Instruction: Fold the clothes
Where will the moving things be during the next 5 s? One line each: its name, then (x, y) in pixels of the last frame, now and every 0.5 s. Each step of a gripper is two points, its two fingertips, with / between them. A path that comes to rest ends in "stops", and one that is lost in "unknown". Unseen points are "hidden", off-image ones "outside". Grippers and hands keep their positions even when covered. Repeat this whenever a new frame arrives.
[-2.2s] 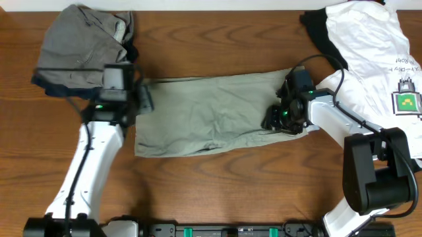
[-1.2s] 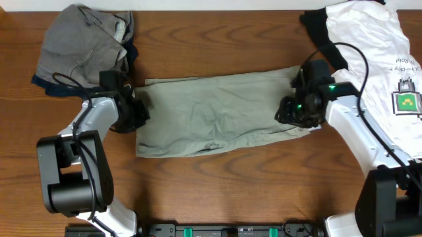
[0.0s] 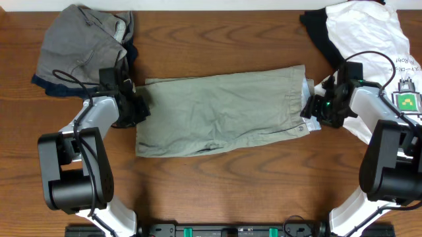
khaki green shorts: (221, 112) (220, 112) (224, 112) (222, 111) (209, 109) (197, 109) (189, 109) (186, 109) (185, 110) (180, 115) (176, 120)
robot's left gripper: (145, 114)/(145, 114) (145, 114)/(145, 114) (146, 113)/(146, 113) (152, 112)/(152, 111) (156, 110)/(156, 110) (156, 110)/(156, 110) (156, 110)/(156, 110) (156, 111)/(156, 111) (141, 113)/(150, 108) (109, 104)/(119, 98) (108, 104)/(118, 98)
robot's right gripper: (302, 113)/(319, 120) (295, 106)/(298, 108) (307, 112)/(307, 112) (304, 91)/(304, 91) (236, 81)/(236, 81) (201, 87)/(201, 87) (179, 82)/(179, 82) (168, 89)/(168, 89) (167, 91)/(167, 91) (162, 99)/(162, 99) (135, 117)/(157, 108)

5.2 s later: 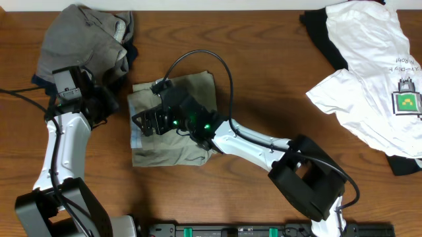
khaki green shorts: (174, 121) (174, 121) (174, 121) (174, 121) (174, 121) (174, 121) (174, 121) (178, 116) (182, 110) (191, 111) (191, 110)
robot's left gripper: (107, 105)/(117, 98) (113, 114)/(124, 108) (120, 114)/(131, 108) (120, 114)/(131, 108) (130, 116)/(142, 110) (130, 126)/(143, 119) (136, 127)/(150, 120) (141, 113)/(149, 110) (153, 96)/(154, 96) (157, 102)/(157, 102) (161, 94)/(161, 94)
robot's right gripper: (135, 118)/(160, 108) (190, 94)/(218, 91) (201, 117)/(201, 117) (210, 124)/(210, 124) (217, 104)/(217, 104) (220, 84)/(240, 83) (230, 82)/(250, 82) (230, 83)/(251, 83) (233, 84)/(254, 85) stops

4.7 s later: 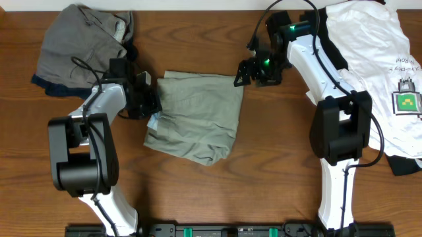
khaki green shorts: (196, 116) (188, 106) (181, 90) (132, 45) (134, 40) (111, 38) (90, 36) (89, 38) (94, 40) (96, 41) (95, 43)
robot's left gripper: (162, 108)/(162, 108) (158, 84)/(158, 84) (153, 62)/(154, 62) (127, 14)/(128, 14) (102, 1)/(103, 1) outside (44, 1)/(45, 1) (53, 27)/(59, 26) (37, 53)/(62, 45) (77, 44)/(102, 40) (74, 55)/(91, 53)

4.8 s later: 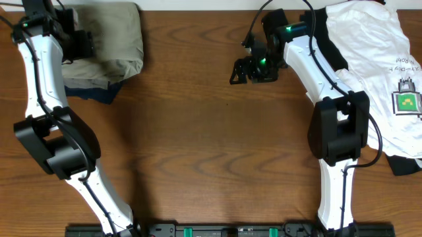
khaki green shorts: (96, 41) (94, 46) (92, 50) (91, 52) stops
robot's left gripper: (73, 51)/(94, 48) (82, 69)/(93, 67) (51, 59)/(72, 53) (68, 18)/(95, 17) (78, 30)/(106, 29) (74, 31)/(103, 30) (37, 1)/outside (41, 7)/(79, 6) stops
robot's right gripper: (231, 82)/(251, 81) (233, 84)/(253, 83) (233, 83)/(255, 82) (232, 84)/(256, 81) (232, 84)/(255, 80) (233, 75)/(257, 70) (244, 24)/(273, 14) (239, 20)/(270, 10) (242, 6)/outside outside (281, 49)/(320, 38)

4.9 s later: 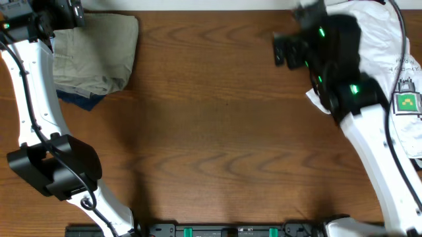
robot's left gripper: (41, 7)/(79, 6) (41, 7)/(79, 6) (41, 7)/(79, 6) (41, 7)/(79, 6) (41, 7)/(79, 6) (41, 7)/(79, 6) (44, 12)/(81, 11) outside/(94, 6) (94, 67)/(136, 75) (111, 114)/(149, 119) (114, 126)/(152, 130)
robot's right gripper: (275, 38)/(314, 26) (302, 92)/(340, 84) (305, 122)/(343, 116) (304, 133)/(341, 128) (309, 132)/(347, 130) stops

